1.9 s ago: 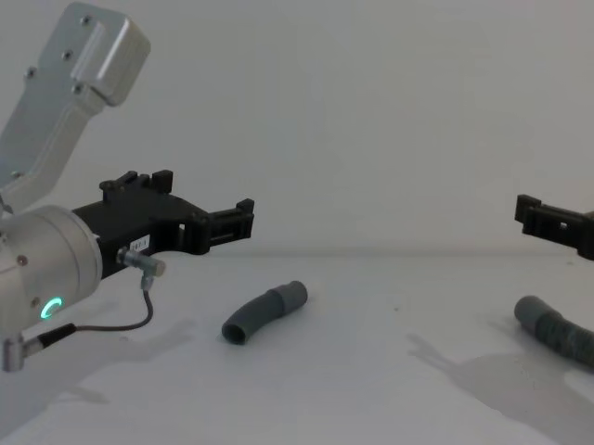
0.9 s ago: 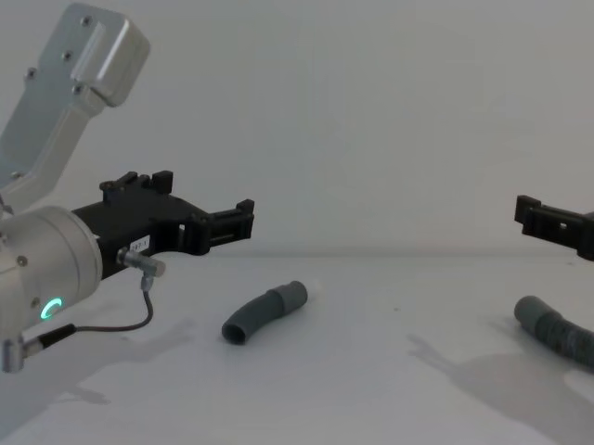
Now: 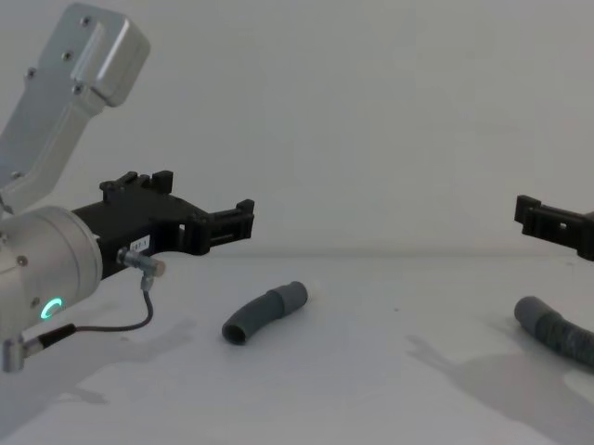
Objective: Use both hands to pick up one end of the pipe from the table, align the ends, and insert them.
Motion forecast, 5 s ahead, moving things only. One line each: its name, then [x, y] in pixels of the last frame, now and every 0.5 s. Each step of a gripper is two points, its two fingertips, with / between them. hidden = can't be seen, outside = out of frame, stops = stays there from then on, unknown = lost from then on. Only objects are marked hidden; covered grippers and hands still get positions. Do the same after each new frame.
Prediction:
left gripper: [247, 218]/[164, 184] [249, 230]/[168, 197] [257, 254]/[183, 229] [272, 268]/[214, 248] [282, 281]/[235, 264] [283, 293]/[243, 275] [288, 302]/[250, 283] [293, 310]/[258, 291] [297, 314]/[264, 295] [295, 312]/[268, 295] [290, 310]/[271, 297]
right gripper: [522, 210]/[592, 221] [522, 210]/[592, 221] [522, 210]/[592, 221] [522, 210]/[592, 221] [522, 210]/[592, 221] [522, 210]/[592, 221] [522, 210]/[592, 221] [522, 210]/[592, 221] [522, 210]/[592, 221] [522, 212]/[592, 222] [523, 222]/[592, 228]

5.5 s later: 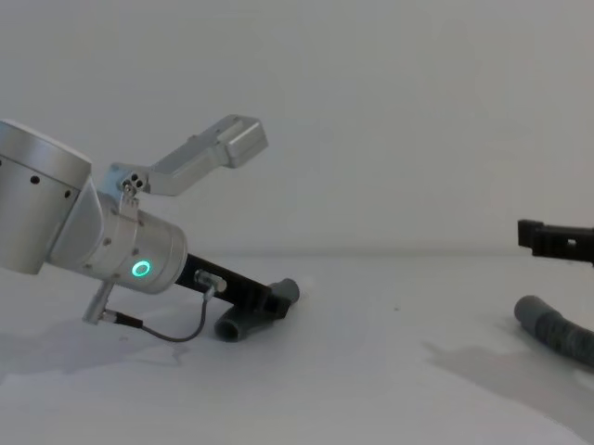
short gray hose with white connector: [261, 305] [261, 305] [261, 305] [261, 305] [261, 305] [261, 305] [261, 305] [261, 305] [265, 297] [274, 276] [283, 255]
long gray corrugated hose: [560, 334] [560, 334] [560, 334] [560, 334] [560, 334] [557, 336] [553, 337] [547, 337] [538, 321] [523, 281] [508, 241]
left gripper: [285, 309]/[274, 299] [285, 309]/[274, 299] [285, 309]/[274, 299] [285, 309]/[274, 299] [285, 309]/[274, 299] [285, 309]/[274, 299] [285, 309]/[274, 299] [285, 309]/[274, 299] [290, 301]/[278, 290] [301, 281]/[288, 266] [313, 261]/[298, 243]
right gripper: [523, 233]/[592, 234] [533, 281]/[592, 259] [538, 314]/[592, 288] [536, 337]/[592, 309] [527, 349]/[587, 321] [527, 351]/[575, 329] [533, 350]/[569, 331] [539, 348]/[564, 333] [536, 330]/[553, 317] [519, 289]/[535, 274] [501, 248]/[516, 232]

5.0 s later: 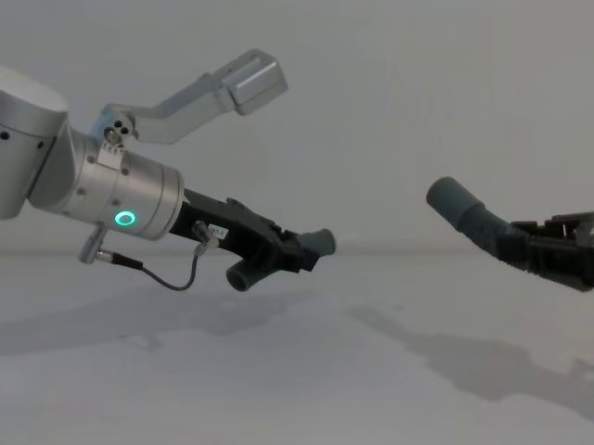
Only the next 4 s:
short gray hose with white connector: [283, 255] [289, 255] [303, 254] [315, 257] [327, 261] [340, 264] [342, 277] [344, 290] [344, 301]
long gray corrugated hose: [508, 241] [501, 246] [504, 272] [510, 285] [516, 298] [523, 311] [522, 306] [522, 301] [520, 300]
left gripper: [313, 261]/[298, 243] [318, 265]/[305, 243] [324, 268]/[316, 244] [335, 271]/[328, 246] [347, 275]/[340, 248] [358, 278]/[352, 250] [361, 290]/[354, 263] [364, 303]/[356, 275] [364, 313]/[357, 286]
right gripper: [501, 248]/[516, 232] [506, 256]/[513, 235] [530, 287]/[524, 262] [544, 302]/[535, 276] [558, 316]/[546, 290] [572, 330]/[557, 304] [568, 323]/[555, 299] [565, 317]/[552, 293] [563, 311]/[550, 289]

